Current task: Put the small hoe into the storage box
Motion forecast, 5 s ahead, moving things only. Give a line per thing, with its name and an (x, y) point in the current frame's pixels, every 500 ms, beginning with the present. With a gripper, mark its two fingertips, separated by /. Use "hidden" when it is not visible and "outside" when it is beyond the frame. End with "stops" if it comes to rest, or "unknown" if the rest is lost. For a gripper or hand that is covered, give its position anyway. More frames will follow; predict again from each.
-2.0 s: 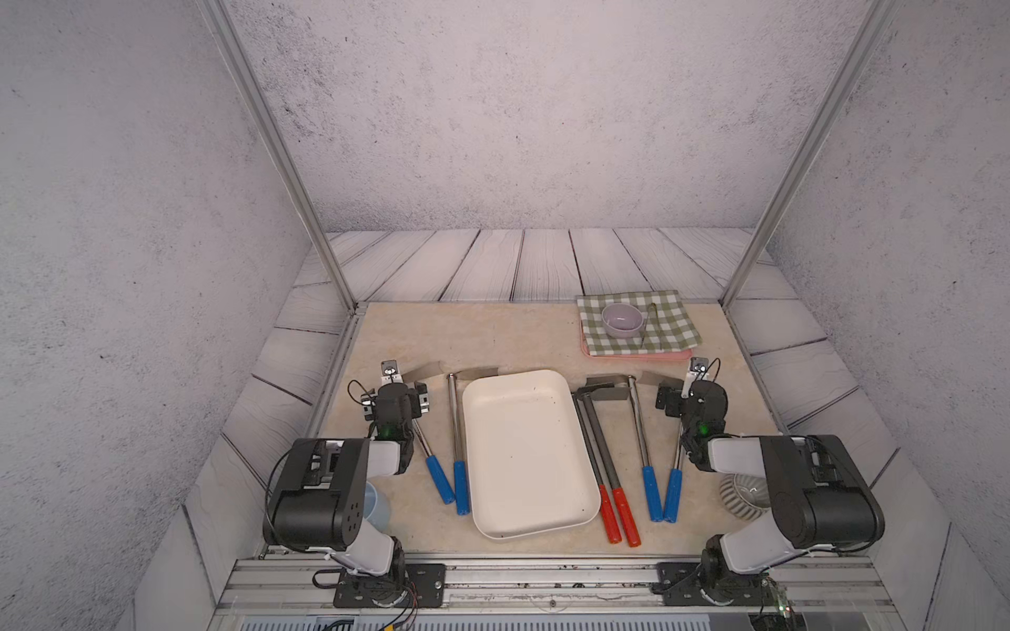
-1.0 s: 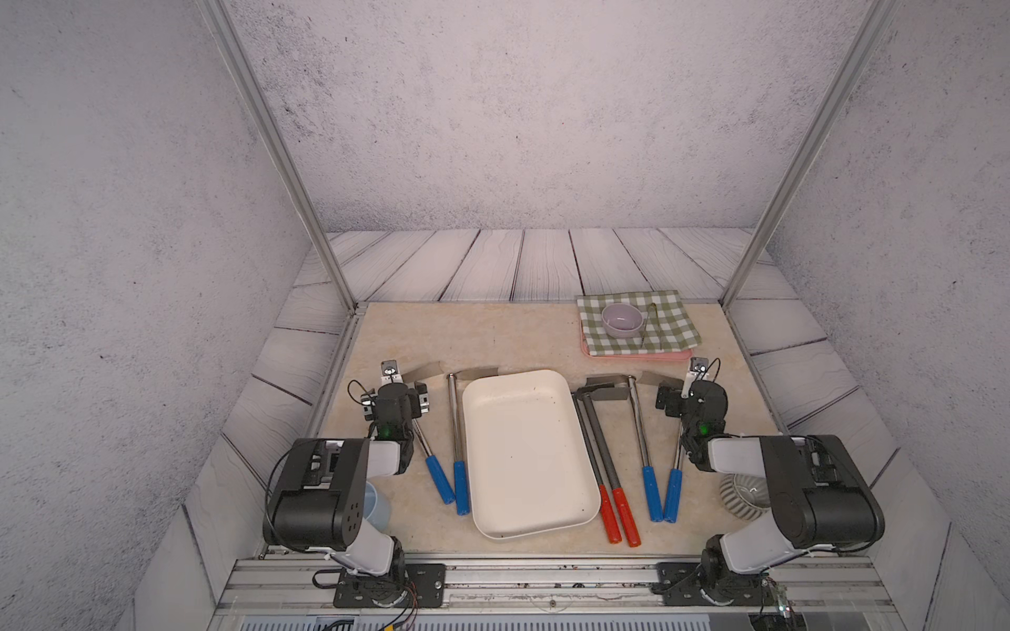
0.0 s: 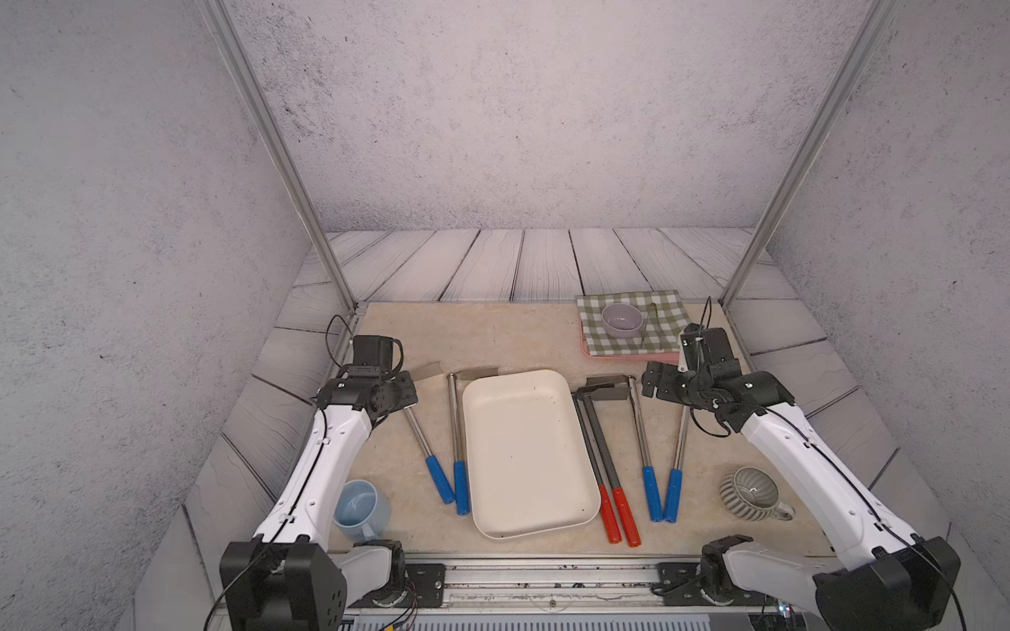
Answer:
red-handled dark hoe: (611, 462) (611, 462) (611, 462) (611, 462) (611, 462) (611, 462) (611, 462) (613, 462) (617, 456) (601, 444) (552, 438)
robot's left gripper: (389, 398)/(409, 391) (425, 406)/(446, 403) (433, 413)/(450, 412) (433, 403)/(451, 400) (426, 414)/(444, 411) (424, 422)/(442, 420) (423, 423)/(441, 421) (423, 423)/(441, 421) (420, 425)/(438, 423) (416, 422)/(434, 421) (413, 417)/(431, 414)
robot's right gripper: (646, 377)/(689, 387) (647, 397)/(691, 405) (646, 402)/(690, 407) (616, 428)/(647, 426) (595, 430)/(617, 427) (593, 438)/(610, 435) (594, 443)/(606, 440) (596, 443)/(605, 441) (599, 443)/(608, 441) (604, 412)/(613, 410) (538, 399)/(548, 398)

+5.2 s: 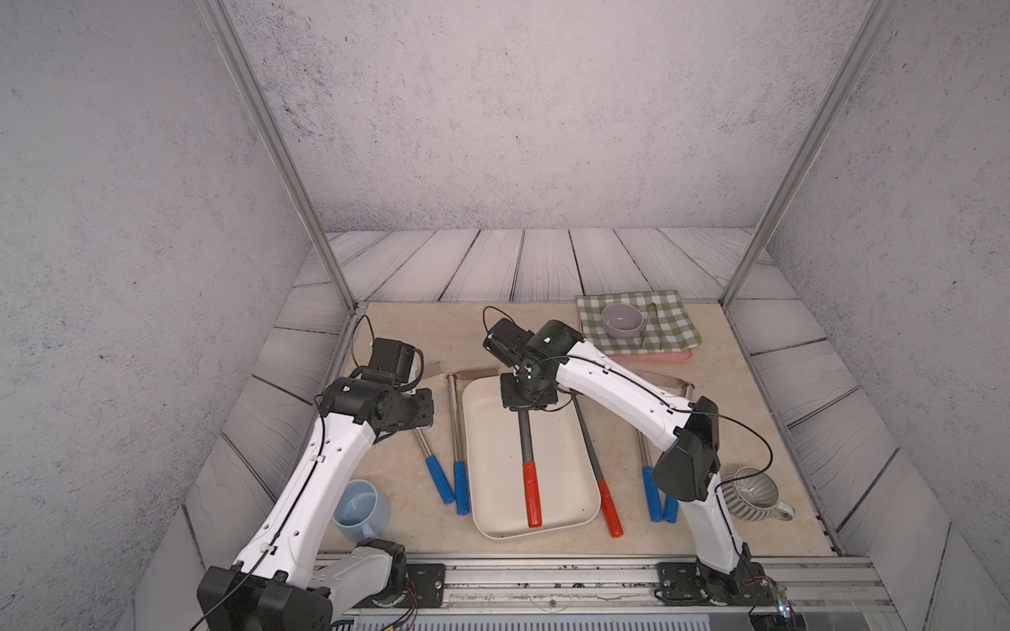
red-handled dark hoe: (532, 435) (514, 434) (507, 450) (507, 454) stops
robot's right gripper: (517, 404)/(527, 404) (507, 407)/(517, 408) (499, 419)/(509, 419) (499, 427)/(509, 428) (498, 436)/(507, 437) (492, 432)/(501, 433) (491, 439)/(502, 439) (487, 440)/(501, 440) (485, 439)/(499, 439) (483, 434)/(501, 435) (486, 415)/(507, 415)

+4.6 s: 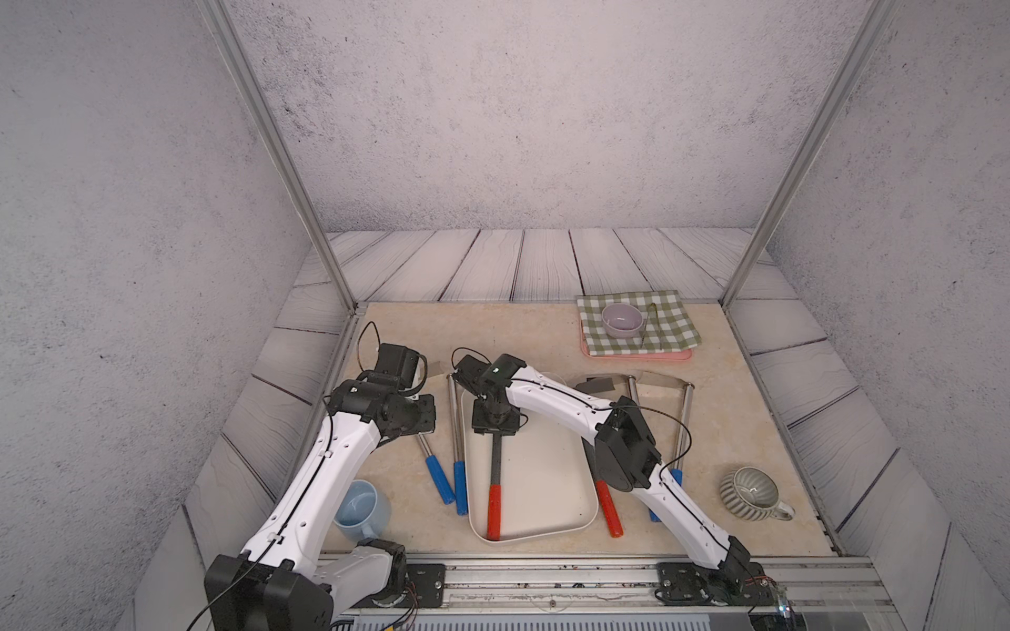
robot's right gripper: (483, 432)/(502, 433) (488, 407)/(509, 408) (544, 376)/(569, 374) (592, 419)/(617, 414) (583, 435)/(607, 430) (582, 436)/(605, 430) (575, 430)/(597, 423) (575, 431)/(594, 426) stops

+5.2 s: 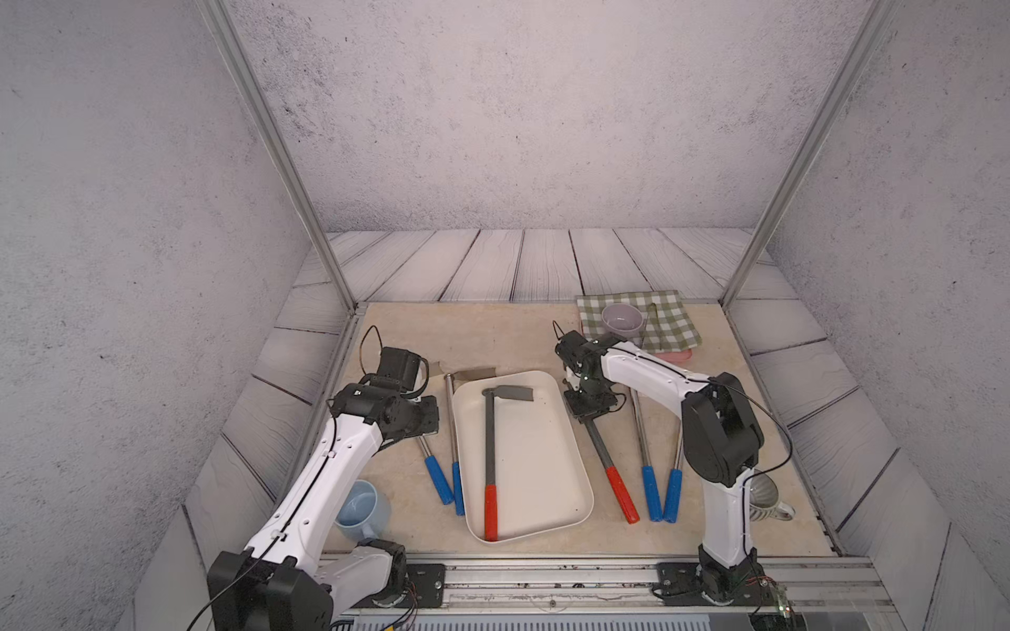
red-handled dark hoe: (601, 440) (609, 415) (552, 421) (522, 436) (502, 448) stops
robot's right gripper: (582, 419)/(591, 417) (587, 386)/(597, 385) (537, 387)/(547, 389) (501, 409)/(510, 410) (490, 414)/(499, 416) (490, 425)/(499, 427) stops

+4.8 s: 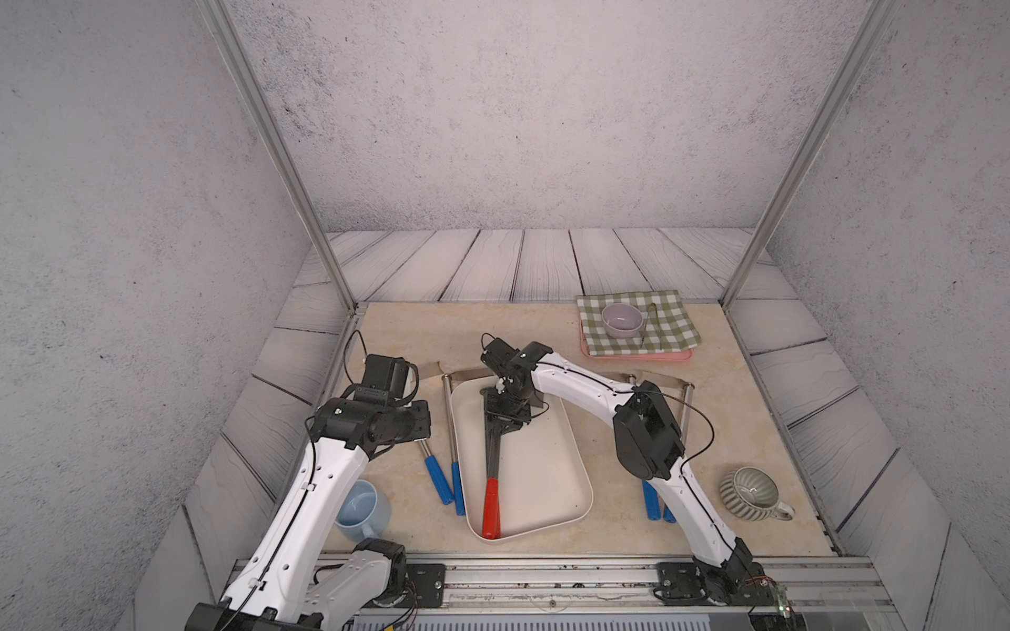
robot's left gripper: (409, 425)/(428, 422) (408, 425)/(428, 422) (408, 425)/(428, 421) (407, 425)/(428, 421) (407, 425)/(428, 421) (407, 425)/(428, 421) (409, 425)/(429, 421) (417, 422)/(436, 418) (441, 429)/(457, 425) (465, 420)/(471, 419) (478, 413)/(485, 412)
robot's right gripper: (485, 430)/(499, 433) (483, 429)/(499, 433) (479, 429)/(502, 434) (475, 428)/(498, 434) (466, 425)/(502, 433) (467, 418)/(505, 424) (489, 388)/(528, 386) (589, 382)/(628, 386) (619, 394)/(659, 398) stops

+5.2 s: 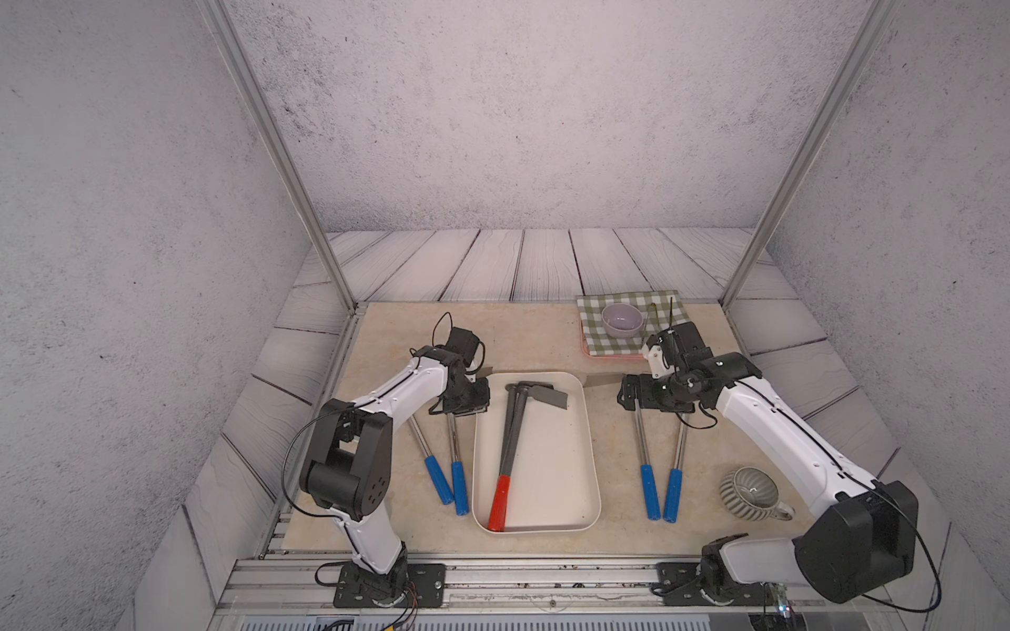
blue-handled steel hoe: (638, 442) (638, 442) (638, 442) (638, 442) (637, 442) (634, 442) (629, 441) (628, 440) (630, 431) (630, 406) (584, 427)
robot's left gripper: (476, 411)/(486, 409) (450, 396)/(465, 395) (441, 412)/(456, 411) (439, 413)/(455, 413) (439, 414)/(455, 413) (439, 414)/(455, 413) (439, 414)/(454, 413) (438, 414)/(454, 413) (437, 414)/(453, 413) (433, 415)/(449, 414) (429, 417)/(446, 416)
robot's right gripper: (620, 399)/(660, 401) (619, 404)/(653, 407) (616, 409)/(652, 413) (620, 413)/(652, 416) (617, 420)/(640, 423) (624, 421)/(637, 423) (626, 418)/(634, 419) (624, 420)/(636, 421) (627, 414)/(635, 415) (631, 378)/(640, 379) (585, 400)/(595, 401)

